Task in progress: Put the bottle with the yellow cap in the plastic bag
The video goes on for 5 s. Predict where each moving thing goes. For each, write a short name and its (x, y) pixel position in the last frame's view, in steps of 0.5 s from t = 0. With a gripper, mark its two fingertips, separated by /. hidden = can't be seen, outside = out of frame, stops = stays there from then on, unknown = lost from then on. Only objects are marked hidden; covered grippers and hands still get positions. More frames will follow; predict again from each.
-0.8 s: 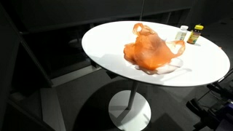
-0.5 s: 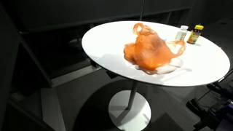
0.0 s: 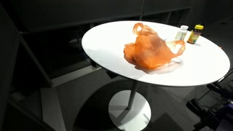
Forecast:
black robot gripper: outside outside outside outside outside (194, 17)/(212, 17) (195, 24)/(213, 24) (193, 25)/(212, 25) (191, 25)/(209, 25) (188, 25)/(206, 25) (188, 26)/(202, 27)

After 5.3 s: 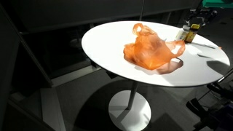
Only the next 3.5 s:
brown bottle with yellow cap: (192, 33) (188, 29) (181, 19) (170, 13) (170, 11) (176, 17) (173, 30) (166, 35)
white pill bottle: (182, 33) (166, 32) (166, 31) (167, 32) (167, 32) (167, 32) (167, 32) hidden
black robot gripper: (188, 27)/(201, 28) (187, 23)/(196, 25) (180, 10)/(190, 11) (169, 2)/(180, 4) (170, 0)/(181, 0) (174, 5)/(187, 5) (171, 17)/(183, 19) (164, 24)/(175, 25)

